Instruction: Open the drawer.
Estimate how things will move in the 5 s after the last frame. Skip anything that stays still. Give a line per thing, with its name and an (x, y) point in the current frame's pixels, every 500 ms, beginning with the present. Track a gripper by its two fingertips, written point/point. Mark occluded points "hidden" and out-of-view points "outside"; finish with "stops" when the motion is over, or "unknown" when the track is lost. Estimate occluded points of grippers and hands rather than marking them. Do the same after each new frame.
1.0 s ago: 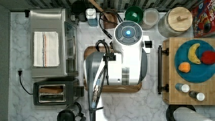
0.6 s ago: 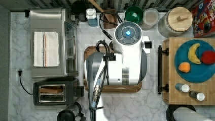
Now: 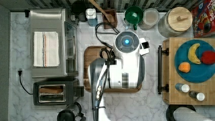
wooden drawer with black handle: (185, 70) (185, 70) (185, 70) (185, 70) (185, 70) (185, 70) (185, 70) (185, 70) (185, 70) (184, 70) (178, 70)
gripper: (133, 62)/(118, 54) (144, 65)/(128, 64) (163, 64)/(146, 64) (171, 62)/(154, 61) (166, 62)/(151, 61) (168, 64)/(153, 64) (166, 66)/(152, 66) (163, 66)/(149, 66) (163, 69)/(149, 68) (162, 69)/(148, 67) (153, 67)/(140, 63)

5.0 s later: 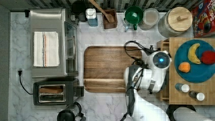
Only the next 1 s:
wooden drawer with black handle: (178, 70) (160, 70) (152, 70)
gripper: (153, 67)/(140, 63) (132, 65)/(119, 64) (127, 65)/(113, 65)

